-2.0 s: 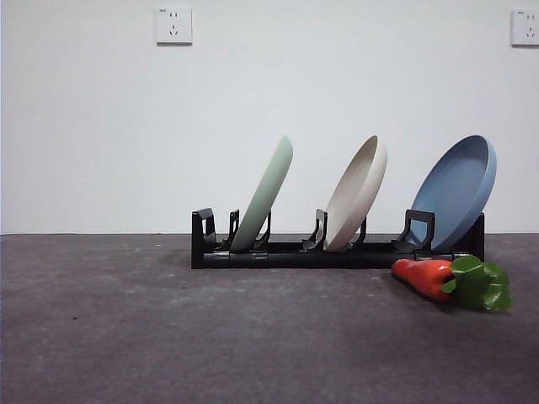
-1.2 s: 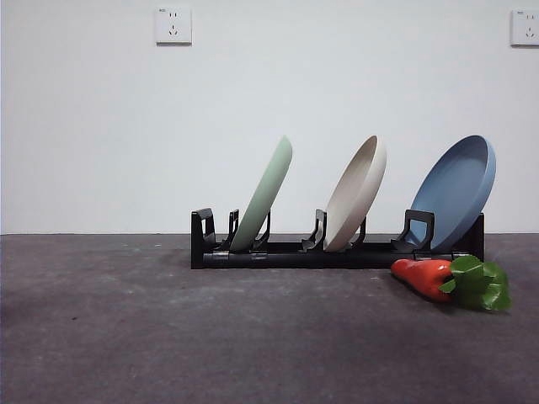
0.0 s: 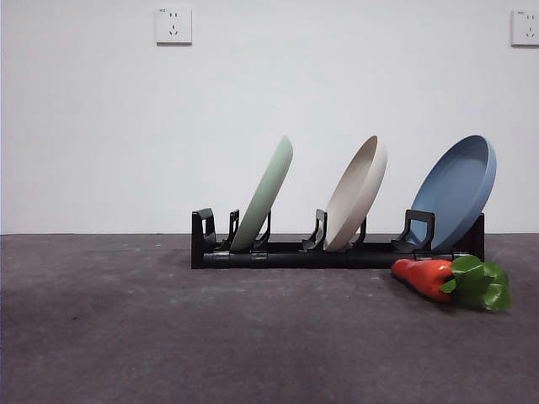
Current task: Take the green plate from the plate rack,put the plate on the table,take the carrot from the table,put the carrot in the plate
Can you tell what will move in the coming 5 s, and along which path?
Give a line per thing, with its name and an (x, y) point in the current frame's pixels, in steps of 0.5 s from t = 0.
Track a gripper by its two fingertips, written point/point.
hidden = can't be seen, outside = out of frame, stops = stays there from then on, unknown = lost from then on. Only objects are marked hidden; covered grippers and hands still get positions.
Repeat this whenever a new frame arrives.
green plate: (262, 193) (262, 193) (262, 193) (262, 193) (262, 193) (262, 193) (262, 193) (262, 192) (262, 174) (250, 94) (223, 47)
left gripper: outside outside outside (197, 23)/(244, 5) (248, 106)/(298, 83) (257, 155)/(303, 143) (263, 169)/(295, 163) (276, 167)/(288, 166) (280, 145)/(285, 147) (276, 80)/(280, 82) outside

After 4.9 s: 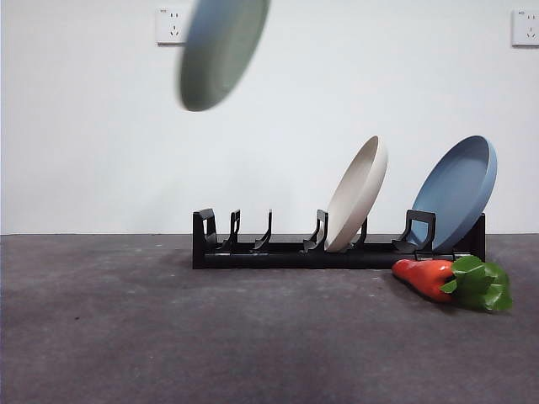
green plate: (224, 40) (219, 65) (246, 219) (261, 289) (264, 296) stops
carrot with green leaves: (453, 282) (453, 282) (453, 282) (453, 282) (453, 282) (453, 282) (453, 282) (453, 282) (448, 276) (291, 211) (294, 257)
left gripper: outside (252, 19)/(256, 25) (271, 213)/(276, 224) (283, 307)/(294, 334) (305, 174)/(346, 180) outside outside outside outside outside outside
right gripper: outside outside outside outside (440, 102)/(512, 146) (415, 207)/(490, 225) (407, 263)/(470, 264) (413, 273)/(456, 268) (415, 284)/(453, 269) (255, 211)/(298, 200) (242, 238)/(313, 236)

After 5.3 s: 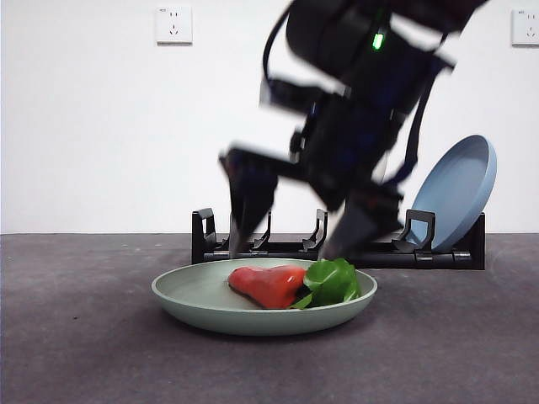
right gripper: (234, 255)/(323, 258) (445, 76)/(537, 97) outside outside outside outside outside outside outside outside outside

